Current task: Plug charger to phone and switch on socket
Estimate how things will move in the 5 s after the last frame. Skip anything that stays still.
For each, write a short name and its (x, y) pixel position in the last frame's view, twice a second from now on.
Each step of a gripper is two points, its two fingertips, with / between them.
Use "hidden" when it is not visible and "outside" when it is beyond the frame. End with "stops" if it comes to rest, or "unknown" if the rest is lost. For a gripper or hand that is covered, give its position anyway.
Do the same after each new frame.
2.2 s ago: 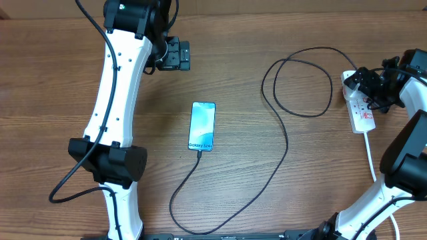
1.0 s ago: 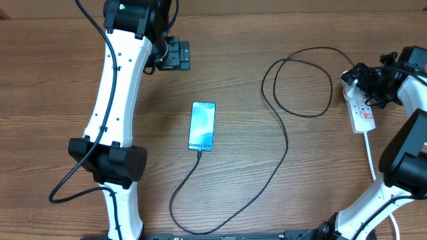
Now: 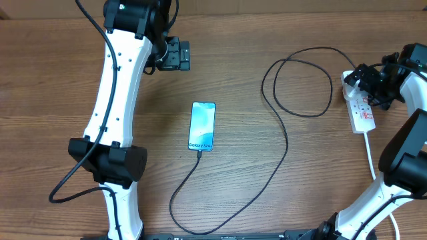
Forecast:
robot's right gripper: (347, 79)/(370, 95) (343, 79)/(366, 95) (344, 80)/(367, 95) (344, 82)/(368, 97) (343, 81)/(366, 96) (343, 82)/(366, 97) (343, 82)/(366, 98) (342, 81)/(363, 97) (342, 82)/(362, 100) (356, 82)/(378, 102) (365, 81)/(394, 102)

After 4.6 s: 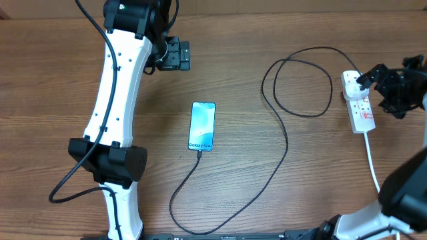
robot's left gripper: (145, 69)/(182, 67) (145, 69)/(182, 67) (145, 69)/(182, 67) (145, 69)/(182, 67) (145, 69)/(182, 67) (159, 48)/(196, 48) (146, 30)/(188, 28) (136, 48)/(179, 45) (121, 70)/(162, 70) (101, 101)/(141, 103) (103, 123)/(140, 123)
robot's right gripper: (360, 81)/(383, 101) (364, 81)/(394, 103) stops

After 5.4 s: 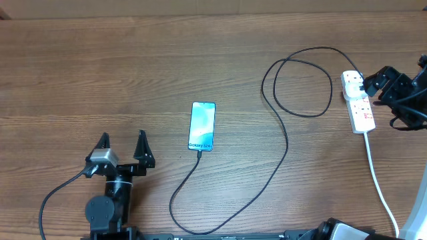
robot's left gripper: (109, 134)/(142, 131) (113, 141)/(147, 140) stops
robot's right gripper: (366, 83)/(396, 105) (366, 83)/(396, 105) (366, 83)/(396, 105) (366, 83)/(396, 105) (366, 83)/(396, 105) (368, 80)/(399, 102) (350, 50)/(385, 60) (312, 93)/(347, 87) (308, 123)/(341, 120) (310, 133)/(343, 133) (311, 133)/(345, 133)

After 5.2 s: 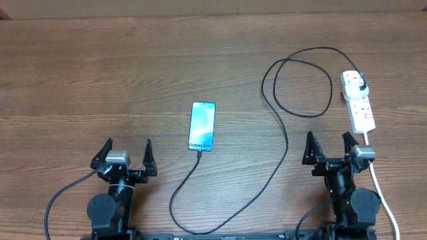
robot's right gripper: (311, 133)/(345, 133) (299, 138)/(335, 129) (301, 137)/(338, 130) stops

